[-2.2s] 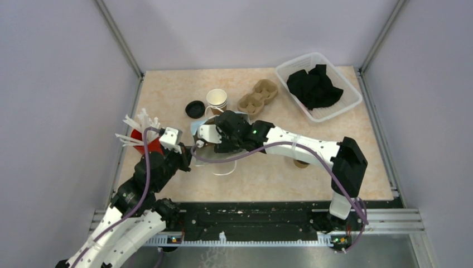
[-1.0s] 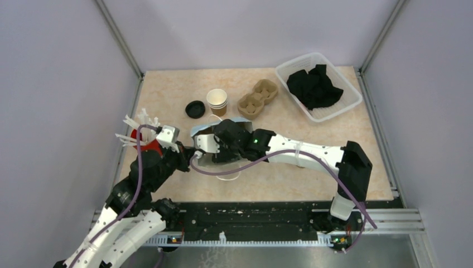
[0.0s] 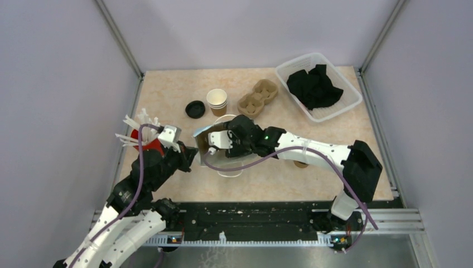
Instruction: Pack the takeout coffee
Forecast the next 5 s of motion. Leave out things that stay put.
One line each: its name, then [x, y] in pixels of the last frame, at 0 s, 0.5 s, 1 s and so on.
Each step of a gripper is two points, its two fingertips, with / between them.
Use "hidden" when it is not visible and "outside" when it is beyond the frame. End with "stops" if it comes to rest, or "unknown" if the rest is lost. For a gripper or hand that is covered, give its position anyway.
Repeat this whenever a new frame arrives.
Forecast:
brown cardboard cup carrier: [222, 144] [222, 141] [222, 141] [220, 139] [220, 138] [220, 138] [219, 139] [218, 139] [220, 144] [222, 151] [222, 155]
robot's right gripper: [240, 143]/[239, 126] [240, 143]/[239, 125] [239, 142]/[238, 125] [235, 140]/[235, 124] [235, 139]/[234, 123] [237, 140]/[237, 124] [236, 139]/[237, 123] [231, 138]/[232, 123] [231, 142]/[232, 126] [239, 156]/[239, 140] [235, 162]/[235, 146]

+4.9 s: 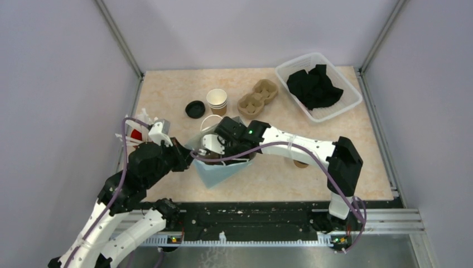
light blue paper bag: [221, 151] [220, 151] [219, 151] [222, 155] [222, 158] [223, 156] [224, 157] [229, 157] [231, 145] stops
brown coffee cup with black lid: hidden hidden hidden hidden [236, 158] [236, 160] [237, 160] [239, 158] [234, 142] stops
brown cardboard cup carrier: [222, 155] [222, 156] [222, 156] [223, 160] [224, 164] [224, 164] [225, 165] [230, 164] [233, 152] stops
robot's left gripper: [196, 152]/[196, 152] [177, 148]/[186, 147] [168, 147]/[178, 146] [163, 146]/[172, 145] [166, 149]/[176, 148] [171, 149]/[185, 146] [185, 153]/[203, 147] [203, 163]/[219, 158] [226, 165]/[239, 160] [204, 146]/[220, 147] [203, 116]/[223, 114]
robot's right gripper: [236, 162]/[236, 146] [231, 163]/[230, 148] [229, 163]/[228, 149] [230, 169]/[230, 146] [230, 165]/[232, 142] [223, 154]/[231, 130] [234, 135]/[259, 126] [228, 136]/[252, 134] [205, 109]/[226, 105] [237, 93]/[261, 91] [245, 124]/[263, 131]

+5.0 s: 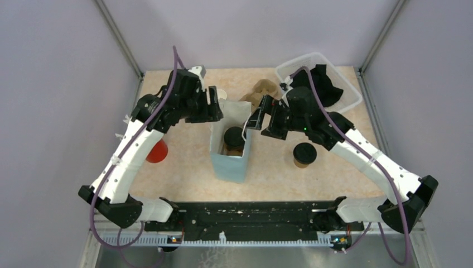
light blue paper bag: [231, 141] [232, 145] [235, 150] [236, 151] [236, 150] [237, 148] [237, 145] stops
brown coffee cup with black lid: [235, 139] [234, 142] [231, 149] [231, 149] [231, 148] [231, 147] [230, 145] stops
brown cardboard cup carrier: [233, 150] [233, 152] [234, 158] [235, 159] [236, 158] [237, 155] stops
robot's left gripper: [204, 116]/[221, 115] [213, 125]/[213, 125] [212, 135]/[212, 135] [213, 134]/[213, 134] [208, 146]/[208, 145] [204, 134]/[215, 126] [210, 130]/[211, 130] [214, 150]/[214, 150] [215, 146]/[215, 146] stops
robot's right gripper: [244, 124]/[261, 131] [245, 106]/[254, 112] [241, 90]/[258, 93] [247, 126]/[254, 125] [253, 104]/[253, 104] [248, 108]/[248, 108] [252, 105]/[252, 105] [249, 97]/[249, 97] [262, 97]/[280, 96] [294, 149]/[318, 150] [296, 152]/[319, 151]

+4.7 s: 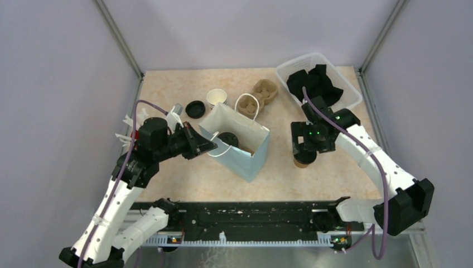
brown coffee cup with black lid: [304, 155] [304, 155] [304, 155] [304, 155] [304, 155] [304, 155] [305, 151] [298, 127] [282, 113] [263, 118] [246, 125]
robot's left gripper: [216, 145]/[216, 145] [216, 145]/[216, 145] [216, 145]/[216, 145] [216, 145]/[216, 145] [216, 145]/[216, 145] [216, 145]/[216, 145] [210, 149]/[214, 147] [186, 126]/[202, 121] [196, 106]/[215, 106] [206, 110]/[216, 111] [216, 110]/[216, 110]
robot's right gripper: [295, 152]/[319, 151] [296, 152]/[318, 151] [297, 152]/[318, 150] [297, 152]/[317, 150] [297, 153]/[317, 150] [297, 153]/[317, 151] [299, 153]/[317, 151] [298, 125]/[316, 123] [290, 111]/[303, 104] [255, 124]/[268, 116] [247, 126]/[262, 116]

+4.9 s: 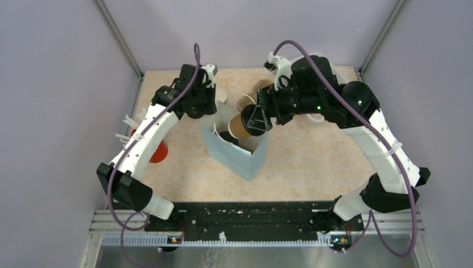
light blue paper bag: [235, 142] [234, 144] [233, 144] [232, 148] [232, 153] [231, 156] [230, 157] [231, 157] [234, 155] stops
brown coffee cup with black lid: [247, 123] [241, 135] hidden hidden hidden hidden hidden hidden hidden hidden hidden
robot's left gripper: [216, 110]/[216, 110] [213, 114]/[213, 114] [213, 118]/[213, 118] [209, 123]/[209, 123] [207, 134]/[207, 134] [205, 141]/[205, 141] [205, 147]/[205, 147] [203, 144]/[203, 144] [205, 144]/[205, 144] [207, 147]/[207, 147] [208, 143]/[208, 143]
robot's right gripper: [250, 124]/[265, 115] [239, 137]/[255, 125] [231, 156]/[245, 138] [238, 160]/[249, 142] [235, 163]/[245, 146] [236, 167]/[244, 148] [236, 163]/[242, 143] [245, 172]/[248, 152] [249, 171]/[254, 152] [250, 163]/[255, 144] [247, 164]/[248, 144]

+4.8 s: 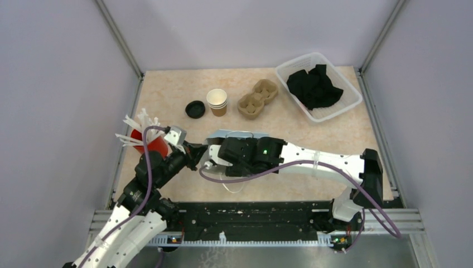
robot's right gripper: [248, 164]/[249, 144] [250, 165]/[249, 146] [248, 155]/[247, 136] [247, 158]/[246, 140] [251, 153]/[251, 136] [253, 154]/[254, 136] [254, 150]/[255, 133] [254, 148]/[256, 130] [252, 150]/[254, 133] [249, 151]/[254, 135] [253, 152]/[258, 135]

